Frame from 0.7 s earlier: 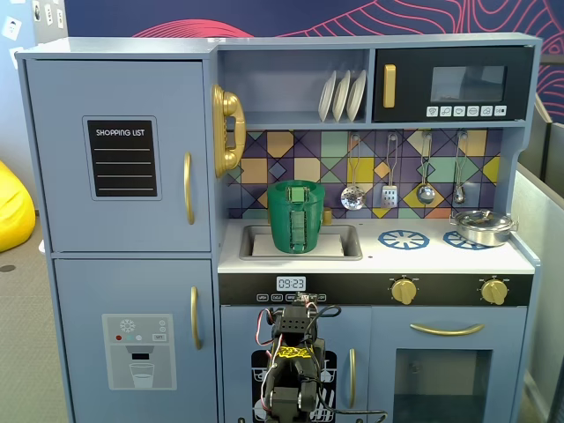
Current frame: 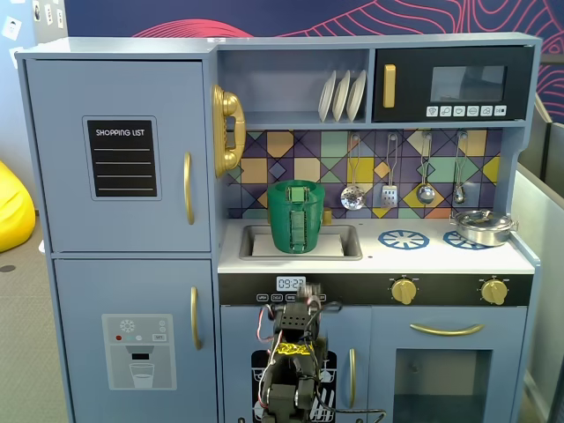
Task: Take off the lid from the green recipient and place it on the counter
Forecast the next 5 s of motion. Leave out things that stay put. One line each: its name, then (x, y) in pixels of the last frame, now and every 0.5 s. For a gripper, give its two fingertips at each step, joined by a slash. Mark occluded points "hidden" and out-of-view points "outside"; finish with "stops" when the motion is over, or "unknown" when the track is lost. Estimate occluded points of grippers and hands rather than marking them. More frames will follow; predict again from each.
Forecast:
green round lid: (296, 191) (296, 191) (296, 191) (296, 191) (296, 191) (294, 184) (304, 175) (365, 177) (396, 203) (402, 229) (405, 246)
black robot gripper: (305, 321)/(310, 321) (292, 224)/(302, 223) (287, 199)/(307, 198) (288, 195)/(308, 194) (290, 194)/(306, 194) (288, 186)/(303, 186) (296, 177)/(311, 178) (352, 180)/(366, 181) (382, 206)/(396, 208) (388, 231)/(402, 233) (389, 248)/(404, 250)

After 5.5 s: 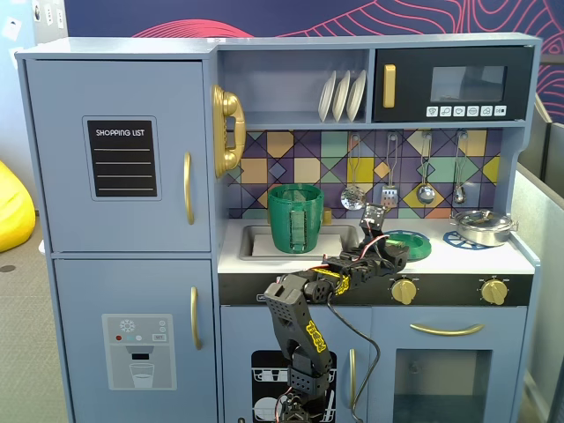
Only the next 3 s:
black robot gripper: (384, 246)/(407, 250) (369, 242)/(394, 248) (323, 281)/(340, 286) (300, 320)/(309, 320) (301, 340)/(307, 340) stops

